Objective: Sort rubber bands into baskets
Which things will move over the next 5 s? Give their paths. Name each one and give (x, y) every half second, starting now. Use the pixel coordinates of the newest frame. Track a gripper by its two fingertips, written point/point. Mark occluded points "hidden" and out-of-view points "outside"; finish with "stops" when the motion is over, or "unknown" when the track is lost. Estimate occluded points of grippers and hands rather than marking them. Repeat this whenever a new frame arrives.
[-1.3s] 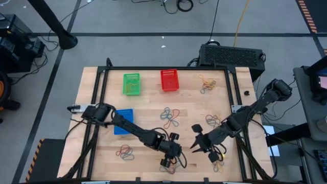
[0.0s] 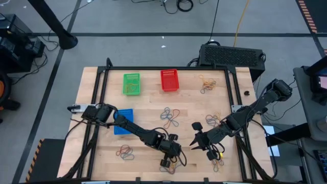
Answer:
yellow rubber band: (173, 166) (165, 148) (156, 131) (148, 113) hidden hidden hidden (133, 86) hidden hidden (133, 86)
robot's left gripper: (176, 154)/(176, 155) (174, 147)/(174, 147) (163, 128)/(163, 128) (147, 96)/(147, 96) (131, 79)/(131, 79) (128, 76)/(128, 76) (128, 74)/(130, 76) (130, 75)/(133, 79) (146, 80)/(147, 85) (157, 102)/(157, 108) (155, 112)/(155, 118)
robot's right gripper: (191, 149)/(190, 146) (192, 149)/(190, 146) (192, 149)/(190, 146) (187, 141)/(186, 138) (187, 140)/(186, 137) (187, 140)/(186, 137) (187, 138)/(186, 135) (187, 138)/(186, 135) (185, 126)/(185, 123) (200, 92)/(201, 89) (202, 82)/(203, 80)

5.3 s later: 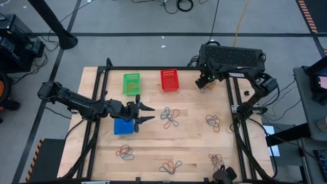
yellow rubber band: hidden hidden hidden hidden (193, 91) (186, 98) (178, 107) (174, 112) (173, 111) (171, 109) (161, 102)
robot's left gripper: (155, 110)/(155, 117) (155, 109)/(155, 115) (155, 109)/(155, 115) (155, 105)/(156, 111) (160, 96)/(160, 102) (169, 100)/(169, 105) (171, 103)/(170, 108) (171, 104)/(170, 109) (171, 107)/(171, 107) (170, 107)/(170, 107) (162, 97)/(162, 97)
robot's right gripper: (202, 80)/(204, 79) (201, 81)/(203, 79) (202, 83)/(202, 83) (201, 75)/(201, 75) (192, 84)/(192, 84) (182, 103)/(182, 103) (177, 110)/(177, 110) (176, 107)/(176, 107) (176, 107)/(176, 107) (176, 108)/(176, 106) (178, 116)/(178, 111)

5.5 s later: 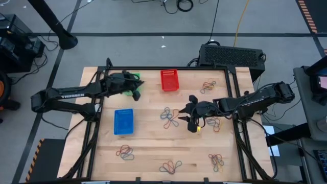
yellow rubber band: (143, 86) (134, 84) (132, 84) (133, 85) (133, 85) hidden hidden (133, 85) stops
robot's left gripper: (144, 82)/(144, 82) (131, 77)/(131, 77) (124, 74)/(124, 74) (127, 77)/(127, 77) (132, 80)/(133, 80) (131, 79)/(134, 82) (151, 98)/(151, 103) (161, 119)/(160, 125) stops
robot's right gripper: (178, 118)/(179, 113) (178, 117)/(179, 113) (178, 117)/(179, 113) (178, 118)/(179, 113) (178, 118)/(179, 113) (179, 120)/(179, 115) (196, 132)/(197, 128) (212, 148)/(212, 143) (216, 132)/(218, 128) (218, 134)/(219, 129) (216, 132)/(216, 131)

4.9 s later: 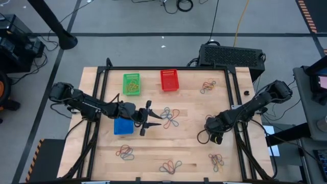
red rubber band: (212, 121) hidden hidden (202, 131) (202, 131) (202, 131) (202, 131) (202, 131) (202, 131) (202, 131) hidden
robot's left gripper: (162, 119)/(161, 124) (162, 119)/(161, 124) (162, 119)/(161, 125) (162, 119)/(161, 125) (162, 119)/(161, 125) (162, 119)/(161, 125) (162, 119)/(161, 125) (162, 119)/(161, 125) (162, 119)/(161, 125) (165, 123)/(164, 128) (179, 131)/(177, 136)
robot's right gripper: (217, 132)/(217, 130) (212, 128)/(212, 128) (220, 125)/(220, 125) (208, 134)/(209, 132) (215, 132)/(216, 126) (211, 131)/(210, 126) (211, 132)/(210, 127) (213, 131)/(212, 127) (214, 130)/(214, 130) (208, 135)/(208, 135) (197, 137)/(197, 137)

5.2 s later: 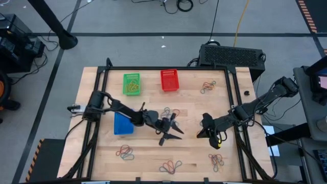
yellow rubber band: (198, 135) (197, 135) (195, 136) (193, 134) (191, 131) (191, 132) (191, 132) (180, 117) (165, 107) (151, 98) (136, 90)
robot's left gripper: (184, 134)/(181, 139) (187, 136)/(184, 141) (188, 132)/(186, 137) (190, 132)/(189, 137) (191, 130)/(189, 136) (190, 131)/(190, 132) (190, 131)/(190, 131) (183, 119)/(183, 119) (148, 88)/(148, 88) (132, 80)/(132, 80) (129, 80)/(130, 81)
robot's right gripper: (197, 137)/(197, 137) (197, 137)/(197, 137) (196, 136)/(196, 136) (193, 135)/(193, 135) (191, 131)/(191, 131) (191, 132)/(191, 131) (194, 134)/(193, 129) (196, 131)/(196, 125) (195, 124)/(195, 119) stops

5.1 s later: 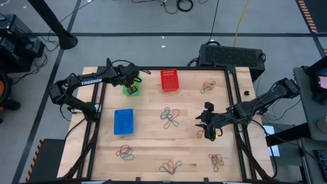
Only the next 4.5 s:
robot's left gripper: (129, 79)/(130, 81) (129, 78)/(131, 82) (142, 89)/(144, 93) (165, 112)/(164, 118) (169, 121)/(168, 127) stops
robot's right gripper: (195, 125)/(196, 119) (195, 125)/(196, 119) (194, 125)/(195, 119) (194, 134)/(194, 129) (203, 156)/(204, 152) (217, 172)/(219, 167) (222, 175)/(223, 169) (218, 171)/(219, 165) (219, 169)/(219, 168) (220, 168)/(220, 168)

